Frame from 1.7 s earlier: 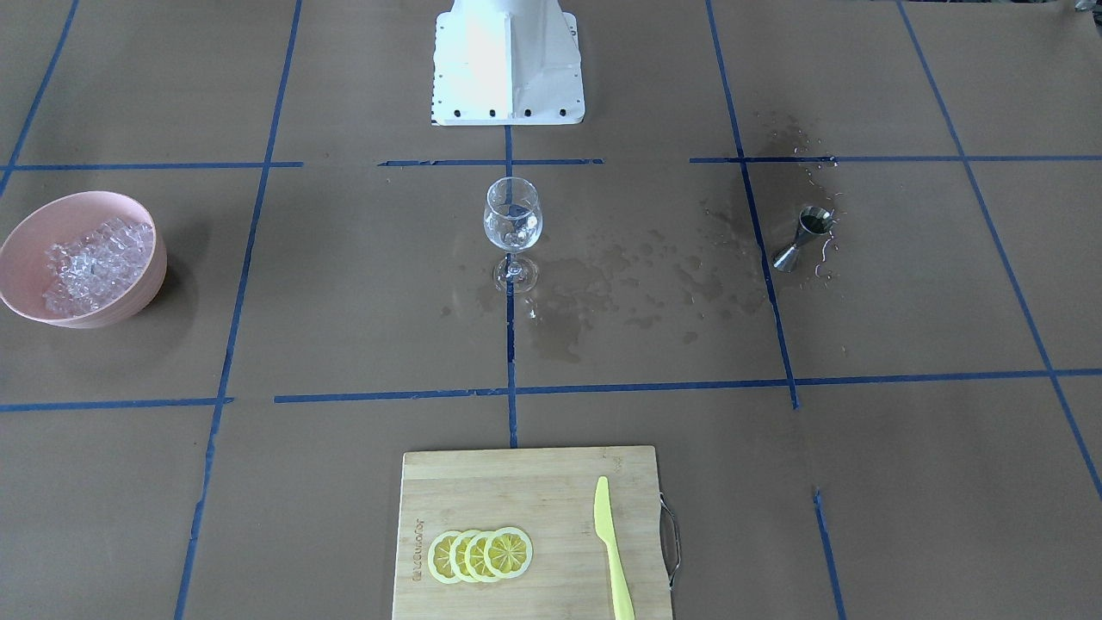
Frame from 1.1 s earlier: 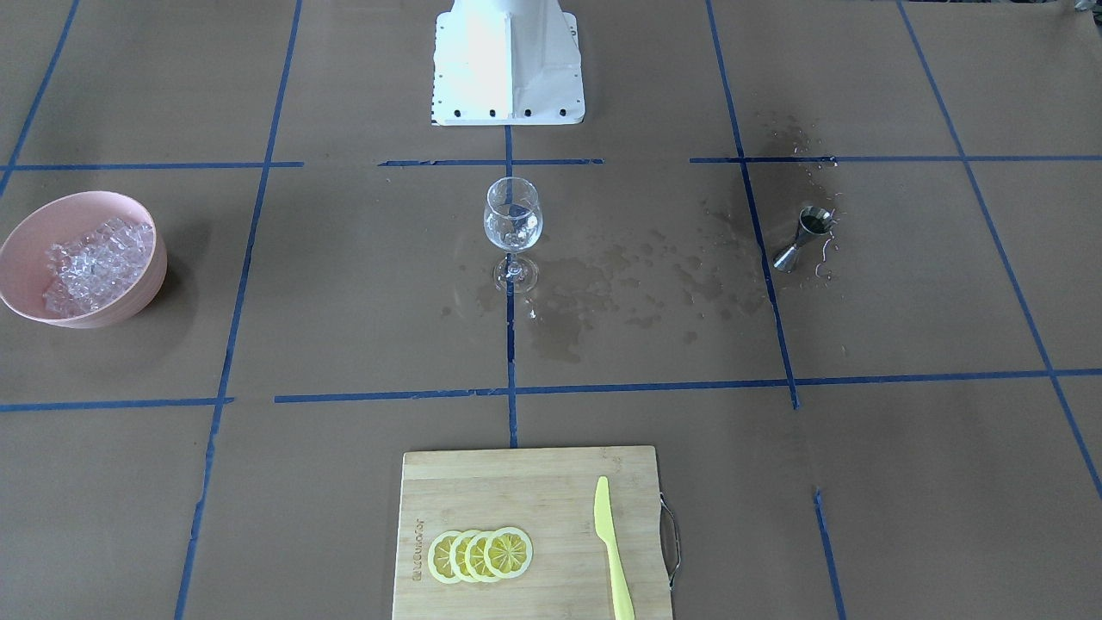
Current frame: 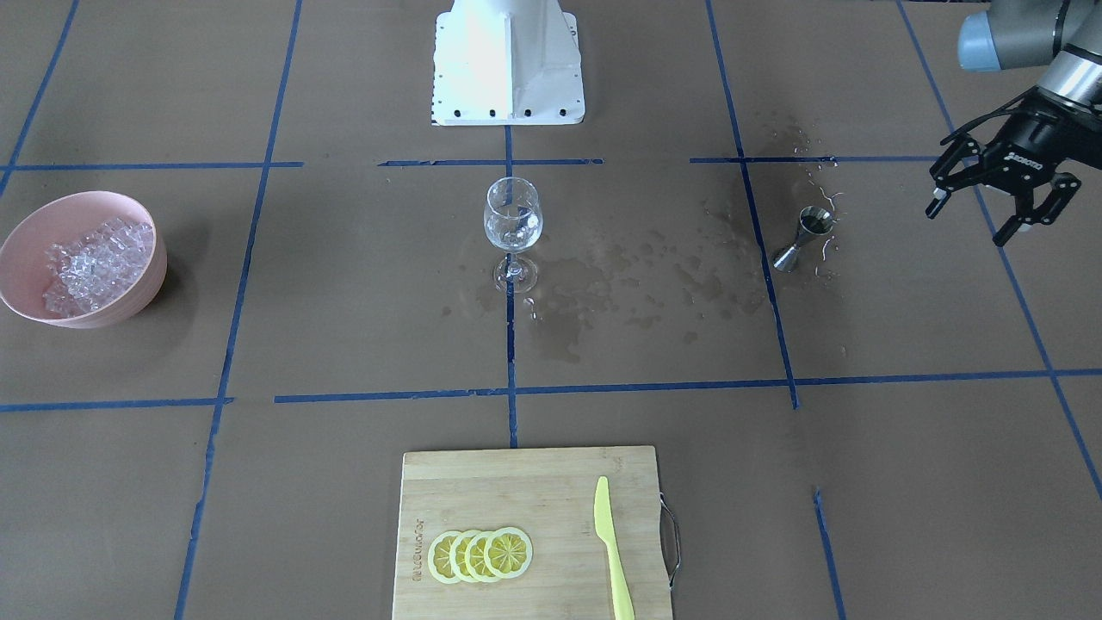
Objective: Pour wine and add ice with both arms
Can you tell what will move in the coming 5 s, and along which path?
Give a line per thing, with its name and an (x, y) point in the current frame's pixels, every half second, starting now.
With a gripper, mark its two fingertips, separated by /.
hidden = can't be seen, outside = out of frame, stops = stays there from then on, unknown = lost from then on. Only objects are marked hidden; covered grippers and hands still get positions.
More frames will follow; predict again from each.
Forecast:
steel jigger: (806, 234) (806, 234) (806, 234) (806, 234) (806, 234) (806, 234) (806, 234) (806, 235) (806, 236) (796, 231) (777, 222)
robot's left gripper: (1000, 244)/(936, 219) (901, 222)/(844, 198) (852, 213)/(795, 194) (845, 219)/(788, 205) (831, 237)/(775, 224) (833, 244)/(780, 234) (823, 253)/(775, 244) (819, 255)/(776, 248) (807, 257)/(787, 254) (801, 254)/(787, 251) (787, 242)/(772, 238)

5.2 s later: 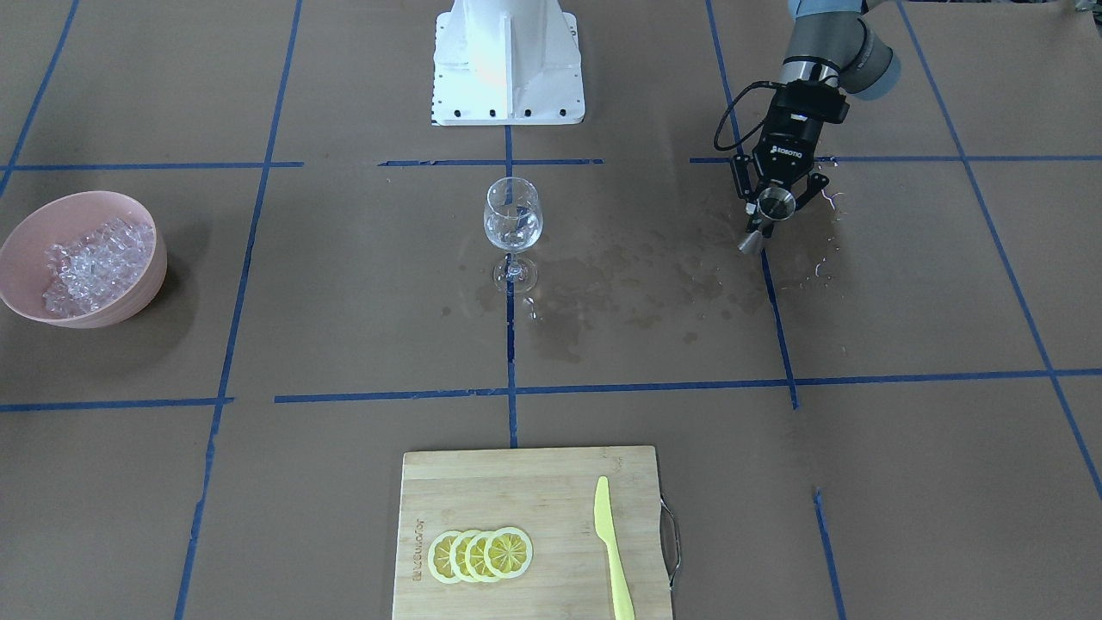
steel jigger: (768, 217) (699, 211) (631, 205) (596, 199) (576, 199) stops
robot's left gripper: (766, 239)/(751, 235) (697, 242)/(682, 238) (637, 230)/(621, 227) (606, 227)/(590, 224) (586, 224)/(572, 222) (590, 227)/(579, 226) (580, 222)/(571, 221) stops

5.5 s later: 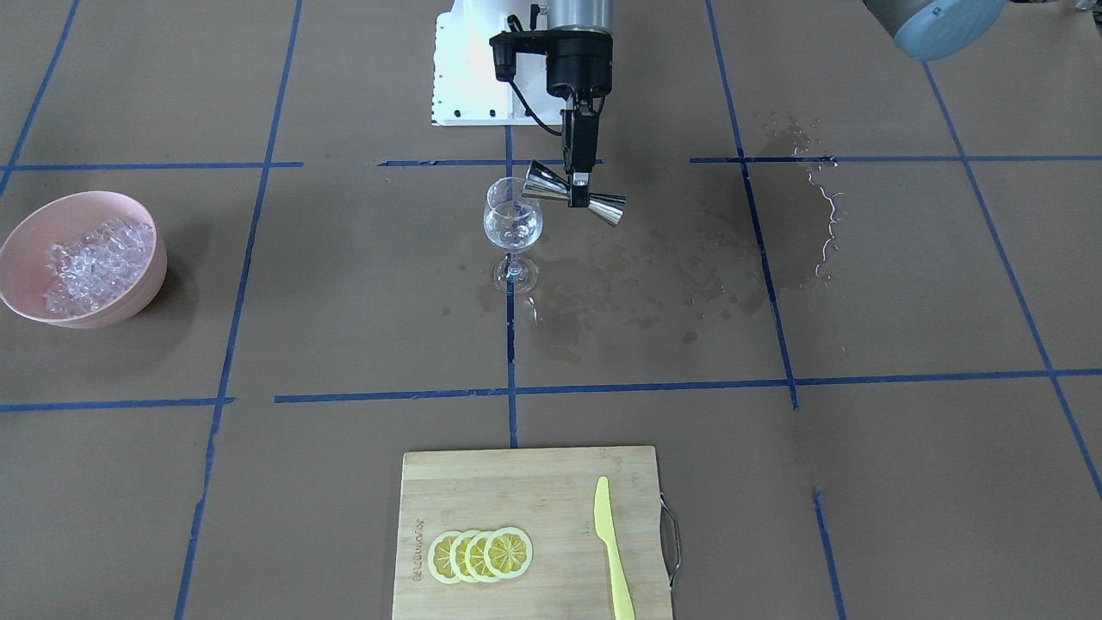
steel jigger: (573, 195) (627, 195) (691, 196) (780, 203) (863, 208) (838, 210) (812, 211) (814, 214) (844, 220) (865, 225) (852, 229)
robot's left gripper: (581, 210)/(579, 210) (629, 210)/(623, 210) (707, 215)/(697, 215) (819, 222)/(806, 223) (878, 226)/(863, 227) (838, 234)/(824, 231) (790, 231)/(778, 225) (803, 228)/(790, 221) (857, 238)/(843, 233) (860, 246)/(846, 242) (843, 252)/(830, 248)

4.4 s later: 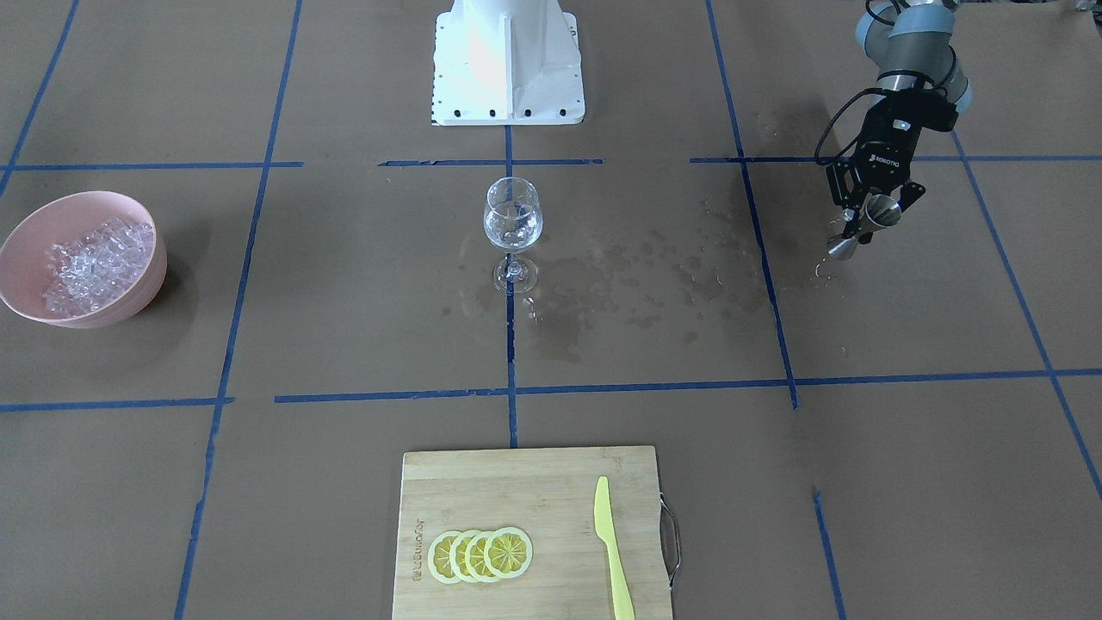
steel jigger: (868, 224) (855, 228) (842, 232) (834, 233) stops
robot's left gripper: (864, 244)/(850, 240) (846, 252)/(832, 248) (834, 253)/(821, 249) (827, 254)/(815, 250) (827, 253)/(809, 247) (837, 251)/(786, 233) (847, 231)/(795, 210) (879, 204)/(829, 181) (961, 201)/(906, 180) (1044, 210)/(986, 188) (1049, 197)/(999, 176)
robot's right gripper: outside outside outside outside outside outside outside outside outside (52, 222)/outside (74, 245)/(12, 253)

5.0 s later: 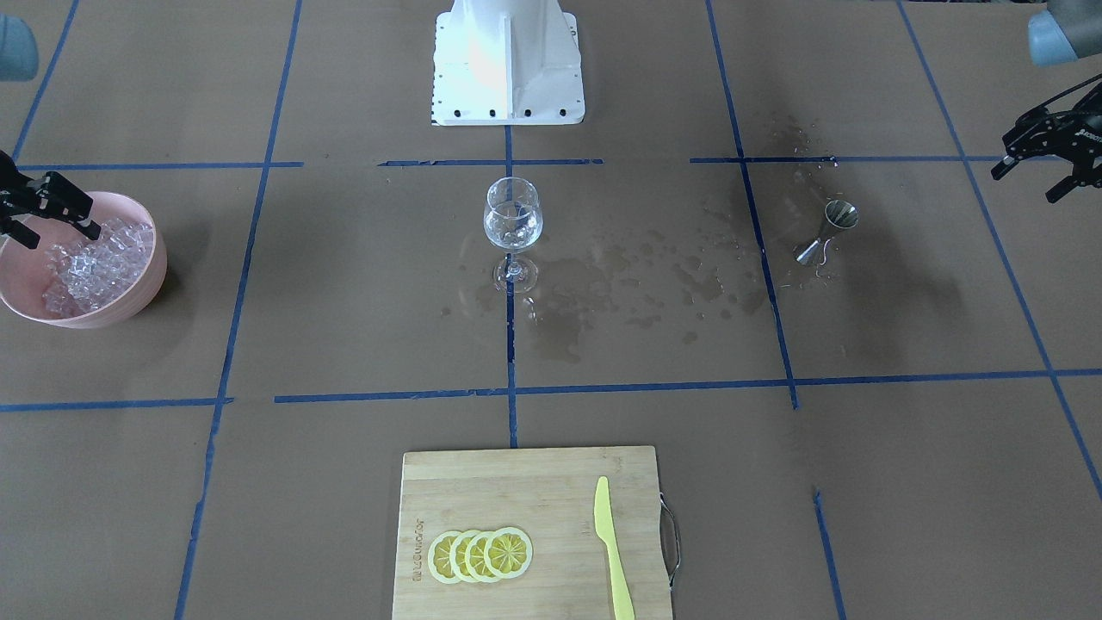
clear ice cube: (93, 258) (93, 258) (93, 258) (93, 256) (158, 241) (265, 218) (369, 198) (466, 181) (504, 188) (508, 208) (511, 226)
robot's left gripper: (1048, 197)/(998, 176) (1056, 193)/(1005, 173) (1056, 191)/(1006, 171) (1057, 191)/(1007, 171) (1057, 190)/(1006, 169) (1062, 193)/(1009, 171) (1068, 196)/(1014, 176) stops
robot's right gripper: (75, 242)/(12, 250) (76, 273)/(20, 277) (82, 272)/(32, 276) (76, 268)/(60, 270) (98, 235)/(82, 238) (264, 211)/(249, 213) (459, 172)/(444, 173) (512, 169)/(495, 169) (516, 171)/(499, 172) (526, 172)/(490, 172) (476, 175)/(426, 174)

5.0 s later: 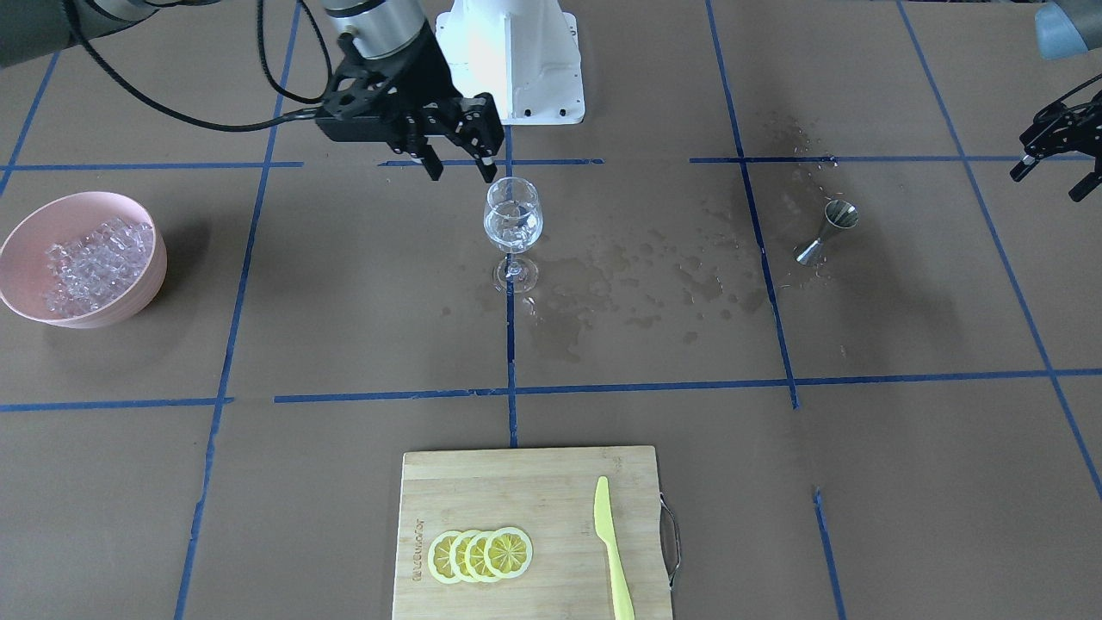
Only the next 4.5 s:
robot's left gripper: (1072, 197)/(1017, 178) (1089, 209)/(1028, 191) outside/(1057, 203) outside outside outside outside outside outside/(1094, 176) outside
robot's right gripper: (491, 174)/(447, 174) (268, 204)/(198, 199) outside outside outside outside outside outside outside outside

